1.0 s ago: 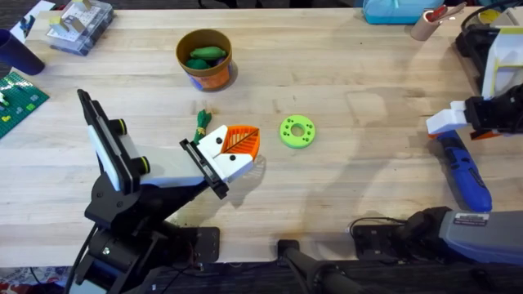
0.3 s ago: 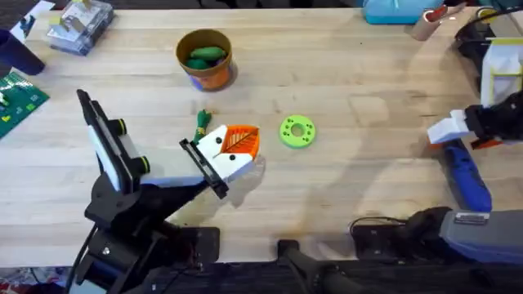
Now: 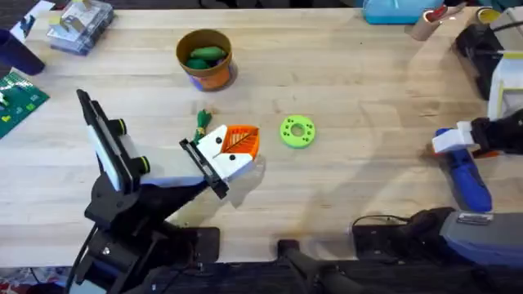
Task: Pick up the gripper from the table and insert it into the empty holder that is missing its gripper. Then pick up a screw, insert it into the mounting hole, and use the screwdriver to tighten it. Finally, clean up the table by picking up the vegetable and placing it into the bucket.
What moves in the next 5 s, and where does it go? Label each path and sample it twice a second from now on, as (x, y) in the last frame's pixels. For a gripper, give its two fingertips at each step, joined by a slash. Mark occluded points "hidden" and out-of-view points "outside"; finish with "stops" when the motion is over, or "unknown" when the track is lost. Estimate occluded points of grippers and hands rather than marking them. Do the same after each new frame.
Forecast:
blue electric screwdriver: (465, 170) (465, 170) (465, 170) (464, 170) (461, 161) (456, 116) (450, 72) (428, 35) (338, 33) (249, 30) (224, 42)
robot's right gripper: (439, 153)/(478, 155) (431, 154)/(468, 154) (431, 155)/(468, 154) (438, 159)/(466, 156) (453, 156)/(453, 156) (463, 86)/(463, 86) outside outside outside outside outside

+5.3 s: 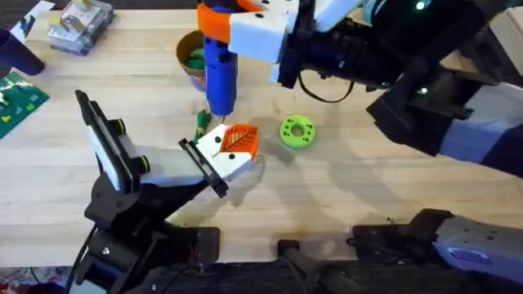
blue electric screwdriver: (219, 52) (207, 58) (208, 63) (208, 65) (208, 67) (208, 68) (215, 58) (241, 35) (301, 80) (345, 110) (345, 109)
robot's right gripper: (200, 8)/(200, 8) (183, 13)/(183, 13) (182, 25)/(182, 25) (184, 33)/(184, 33) (183, 36)/(183, 36) (183, 37)/(183, 37) (183, 27)/(183, 27) outside (288, 64)/(288, 64) (325, 105)/(327, 98) (323, 111)/(340, 77)

